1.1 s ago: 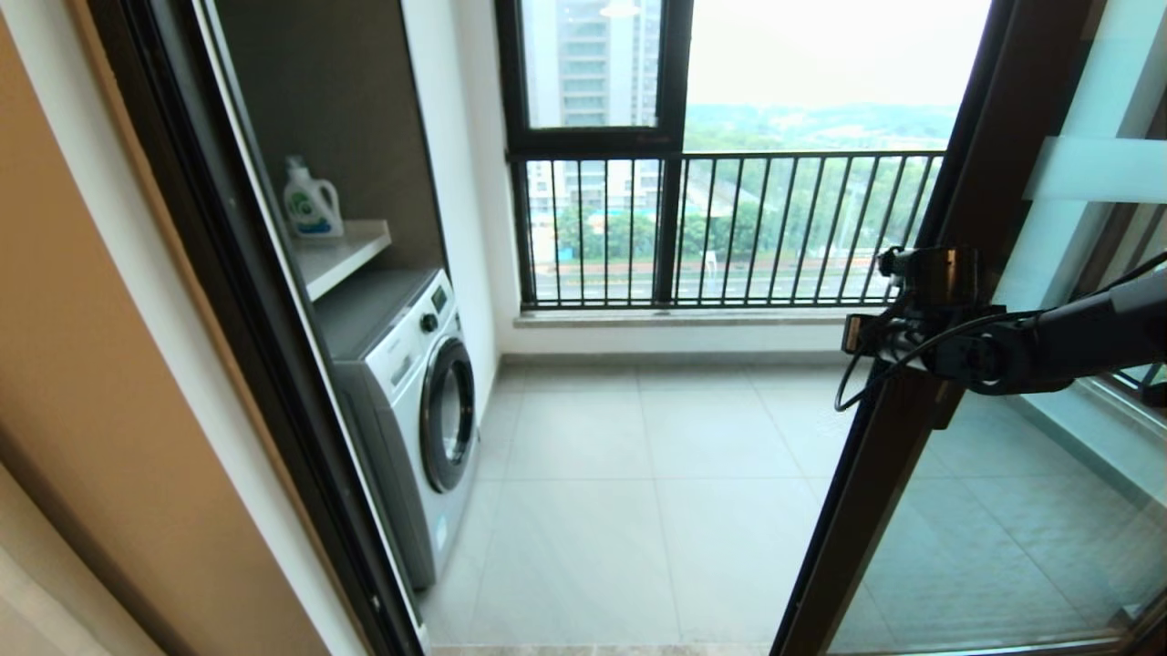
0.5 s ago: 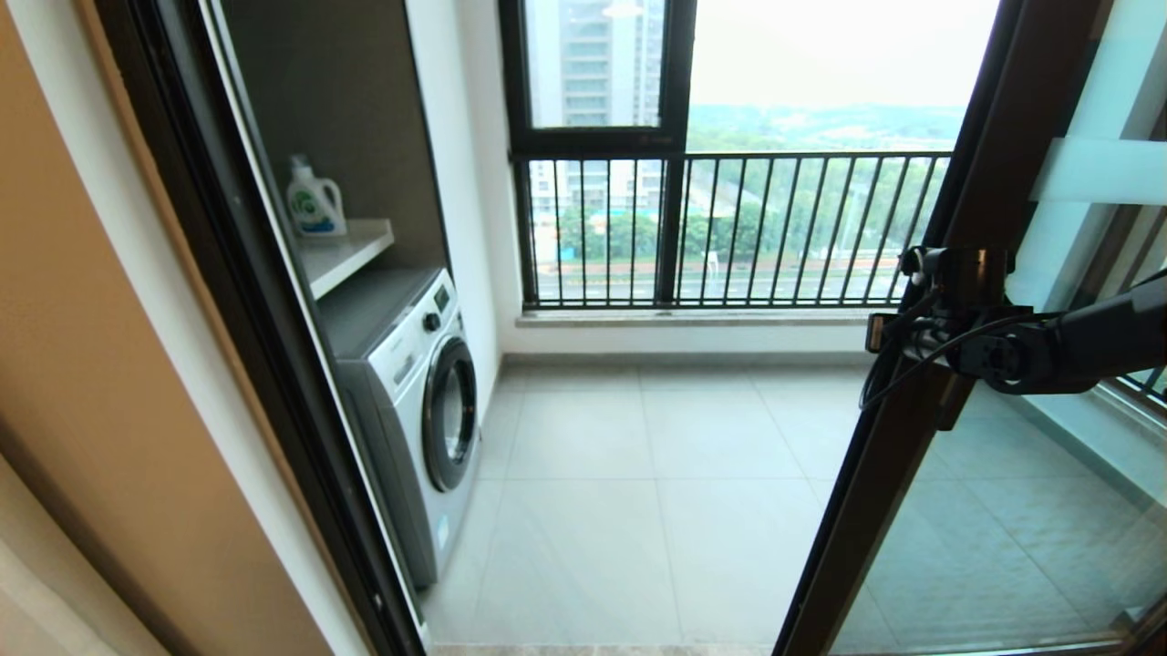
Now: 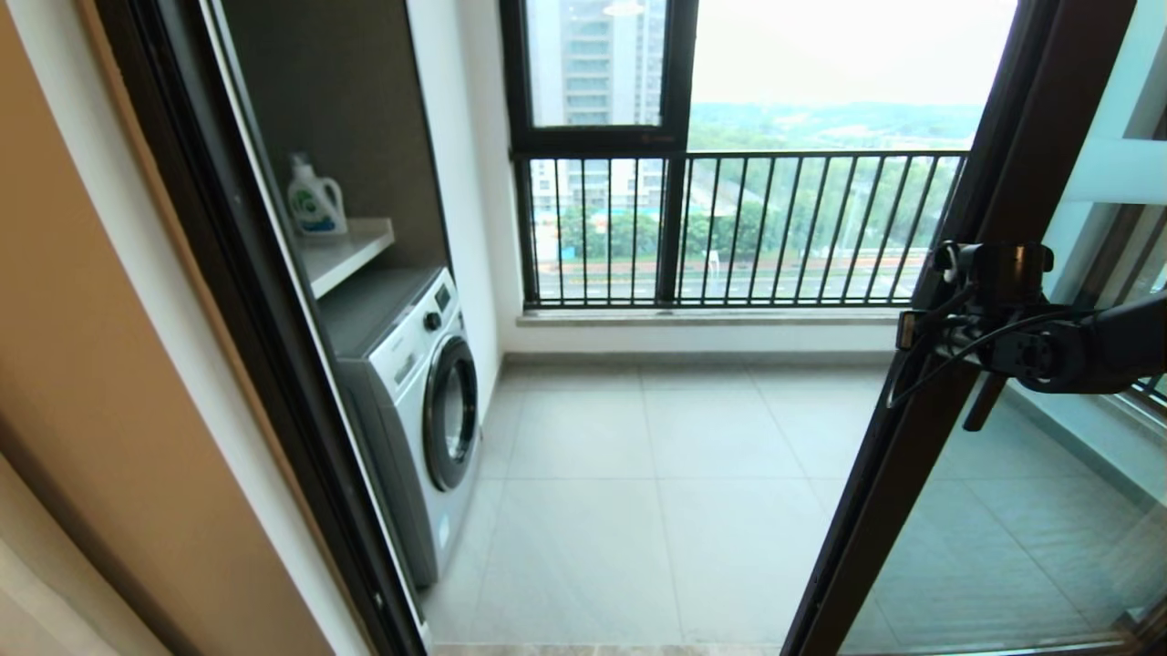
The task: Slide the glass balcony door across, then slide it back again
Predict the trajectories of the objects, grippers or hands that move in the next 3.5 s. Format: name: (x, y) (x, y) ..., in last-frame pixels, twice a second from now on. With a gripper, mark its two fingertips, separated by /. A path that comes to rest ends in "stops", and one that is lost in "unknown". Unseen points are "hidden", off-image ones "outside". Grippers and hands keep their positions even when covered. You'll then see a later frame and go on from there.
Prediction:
black robot gripper: (935, 312)/(948, 319) (954, 299)/(966, 307) (972, 286)/(985, 296) (1025, 272)/(1038, 282) outside outside outside outside

